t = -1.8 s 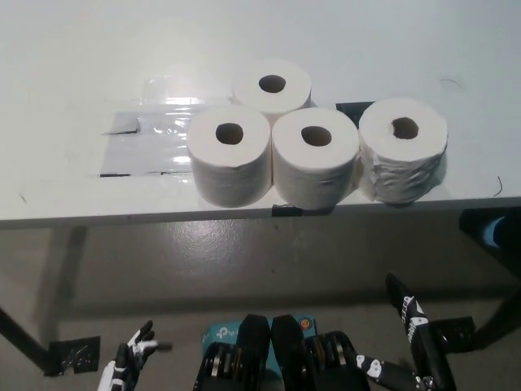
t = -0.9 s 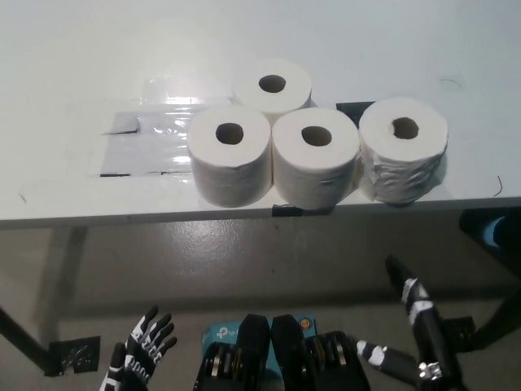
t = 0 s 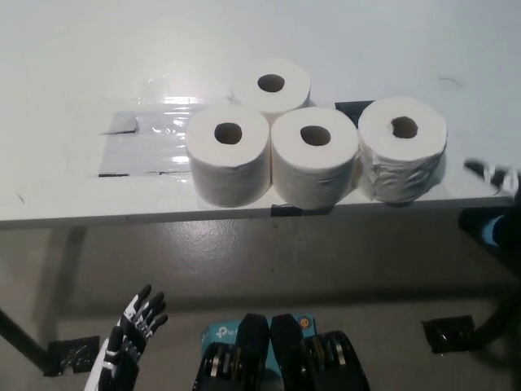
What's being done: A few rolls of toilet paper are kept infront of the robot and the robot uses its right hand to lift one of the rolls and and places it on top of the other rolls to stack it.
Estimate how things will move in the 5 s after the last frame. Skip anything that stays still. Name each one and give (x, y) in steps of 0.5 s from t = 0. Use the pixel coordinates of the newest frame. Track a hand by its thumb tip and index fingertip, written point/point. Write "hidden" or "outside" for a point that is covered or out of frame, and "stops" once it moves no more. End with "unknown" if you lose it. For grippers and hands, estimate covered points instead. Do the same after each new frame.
left robot hand: (117, 328)/(149, 286) (117, 325)/(148, 284) (121, 329)/(150, 292) (123, 330)/(150, 292) (124, 330)/(152, 294) (125, 331)/(153, 295) stops
right robot hand: (466, 165)/(519, 73) (434, 96)/(448, 0) (426, 116)/(408, 43) (433, 116)/(411, 47) (426, 123)/(402, 58) (420, 125)/(394, 63) (416, 122)/(391, 58) (413, 120)/(389, 54) (402, 125)/(379, 59) (394, 129)/(374, 64) (398, 121)/(380, 56)

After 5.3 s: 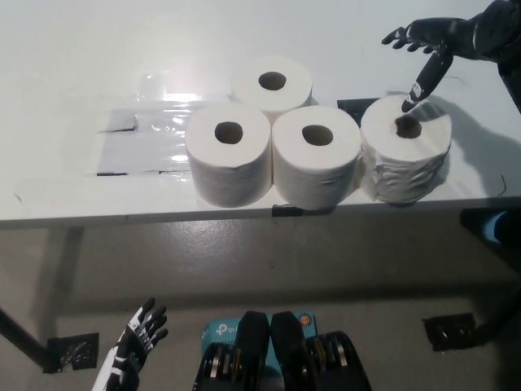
wrinkled white toilet paper roll: (405, 150) (405, 150) (405, 150) (405, 150) (405, 150) (405, 150) (405, 150) (404, 150) (405, 151) (425, 148) (462, 139)
left robot hand: (125, 336)/(153, 299) (125, 336)/(153, 299) (125, 336)/(153, 299) (124, 336)/(152, 299) (123, 335)/(152, 298) (122, 334)/(151, 297) (122, 334)/(150, 296) (120, 331)/(149, 294) (117, 327)/(146, 290) (111, 325)/(140, 288) (106, 326)/(134, 288)
right robot hand: (404, 110)/(383, 42) (403, 110)/(380, 42) (406, 117)/(384, 50) (410, 122)/(386, 59) (405, 123)/(381, 61) (408, 129)/(382, 67) (408, 134)/(383, 77) (405, 137)/(381, 91) (404, 137)/(385, 100) (433, 134)/(422, 100) (482, 131)/(479, 98)

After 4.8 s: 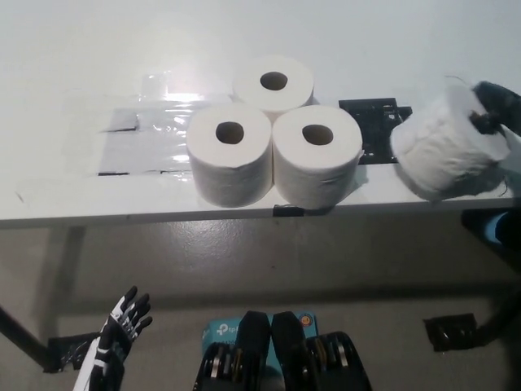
wrinkled white toilet paper roll: (450, 142) (481, 134) (482, 66) (453, 12) (382, 26) (339, 37) (317, 38) (295, 50) (287, 71) (283, 72) (284, 82)
right robot hand: (471, 128)/(464, 98) (500, 135)/(501, 98) (502, 80)/(515, 49) (477, 20)/(481, 7) (410, 22)/(412, 0) (366, 28)/(364, 0) (340, 19)/(331, 0) (316, 22)/(298, 0) (301, 52)/(286, 4) (294, 57)/(282, 2) (294, 63)/(283, 11)

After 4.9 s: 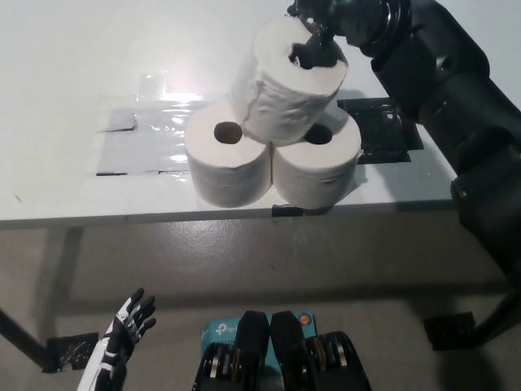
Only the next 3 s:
wrinkled white toilet paper roll: (287, 80) (273, 90) stops
left robot hand: (115, 329)/(142, 289) (113, 327)/(141, 288) (114, 325)/(142, 285) (116, 316)/(143, 279) (125, 285)/(151, 251) (128, 273)/(153, 240) (123, 291)/(149, 258)
right robot hand: (298, 62)/(288, 11) (279, 69)/(262, 13) outside outside (473, 127)/(519, 12) (435, 232)/(498, 124) (364, 313)/(423, 229)

